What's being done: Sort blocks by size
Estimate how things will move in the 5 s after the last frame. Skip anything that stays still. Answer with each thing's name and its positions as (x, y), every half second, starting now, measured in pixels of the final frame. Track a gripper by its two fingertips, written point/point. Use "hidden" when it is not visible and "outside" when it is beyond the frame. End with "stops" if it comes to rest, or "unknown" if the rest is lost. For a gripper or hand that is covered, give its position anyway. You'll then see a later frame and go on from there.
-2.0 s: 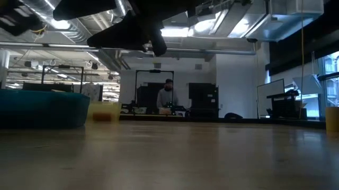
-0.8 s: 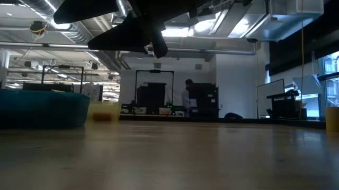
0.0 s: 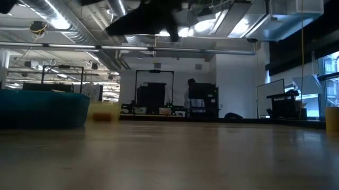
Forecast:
small dark blue block: hidden hidden hidden hidden hidden hidden hidden hidden (161, 59) (111, 47) hidden
robot's left gripper: outside (29, 7)/outside (48, 35)/(6, 11) (47, 40)/(6, 18) (47, 39)/(6, 18) (47, 39)/(6, 18) (47, 39)/(6, 18) (48, 37)/(7, 15) (77, 30)/(50, 11) (102, 23)/(75, 13) outside
robot's right gripper: (76, 4)/(104, 34) outside/(230, 13) outside outside outside outside outside (335, 92)/outside (153, 61)/(165, 74) (105, 6)/(118, 25) outside

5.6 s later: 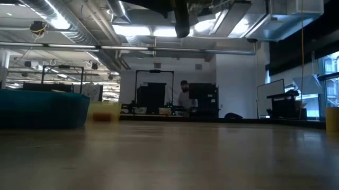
small dark blue block: hidden hidden hidden (116, 53) (112, 83) (107, 93) (103, 103) (101, 109) stops
robot's left gripper: outside outside (108, 26)/(105, 25) (110, 59)/(111, 60) (103, 88)/(105, 89) (96, 100)/(100, 102) (99, 90)/(104, 92) (104, 56)/(101, 51) (92, 30)/(77, 17) (73, 64)/(55, 51) (73, 72)/(54, 61)
robot's right gripper: outside outside outside outside outside outside outside/(140, 0) outside/(142, 5) outside/(159, 12) outside/(287, 24) outside

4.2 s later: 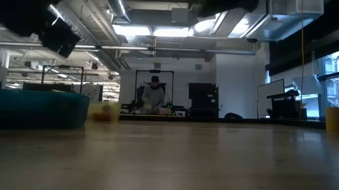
yellow block: hidden hidden hidden hidden hidden hidden hidden hidden hidden (253, 77) (160, 32)
robot's left gripper: (79, 36)/(58, 19) (73, 69)/(55, 57) (73, 72)/(54, 61) (73, 72)/(54, 61) (73, 72)/(54, 61) (73, 71)/(54, 61) (73, 71)/(54, 61) (73, 71)/(54, 61) (74, 69)/(55, 58) (80, 49)/(61, 33) (89, 41)/(71, 17)
robot's right gripper: outside/(198, 17) outside outside outside outside outside outside outside outside (240, 76)/(248, 86) (151, 25)/(158, 36)

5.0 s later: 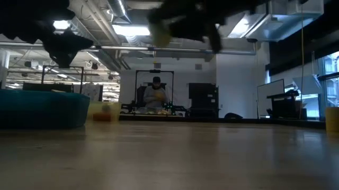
yellow block: (160, 32) (133, 14) (118, 4) (117, 6) (117, 7) (115, 22) (112, 37) (110, 52) (106, 82) (99, 98) (95, 109)
robot's left gripper: (89, 41)/(71, 17) (107, 27)/outside (131, 16)/outside (133, 22)/(126, 1) (133, 16)/(129, 3) (133, 18)/(129, 6) (113, 38)/(109, 30) (106, 66)/(108, 65) (98, 92)/(102, 93) (93, 104)/(98, 105) (92, 106)/(97, 107)
robot's right gripper: (151, 25)/(158, 36) outside/(124, 10) outside outside outside outside/(117, 3) outside outside outside/(125, 4) outside/(125, 9) outside/(125, 10)

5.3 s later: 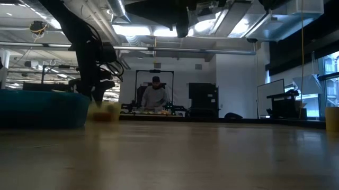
small dark blue block: (111, 108) (106, 109) (107, 109) (109, 108) (104, 109) (104, 108) stops
robot's left gripper: (91, 106)/(98, 107) (104, 82)/(111, 81) (110, 56)/(106, 47) (92, 37)/(71, 18) (84, 80)/(67, 69) (84, 84)/(66, 75) stops
robot's right gripper: outside/(125, 10) outside/(125, 11) outside/(126, 11) outside/(165, 8) outside outside outside outside outside outside outside

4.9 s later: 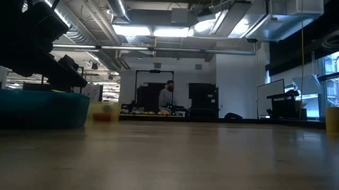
green block: hidden hidden (310, 118) (182, 79) (137, 18) (133, 15) (130, 12) (125, 15) (118, 39) (110, 63) (104, 82)
robot's left gripper: (84, 84)/(66, 76) (83, 85)/(67, 74) (85, 71)/(68, 53) (88, 63)/(66, 35) (107, 29)/outside (141, 7)/outside (147, 1)/outside (137, 6)/outside (121, 55)/(121, 53) (108, 81)/(112, 81) (103, 96)/(107, 96)
robot's right gripper: outside outside (317, 134)/(327, 140) (176, 92)/(187, 101) (124, 20)/(134, 36) (122, 12)/(132, 29) (120, 7)/(130, 25) outside/(134, 32) (116, 8)/(138, 41) (118, 17)/(139, 47) (121, 28)/(143, 55)

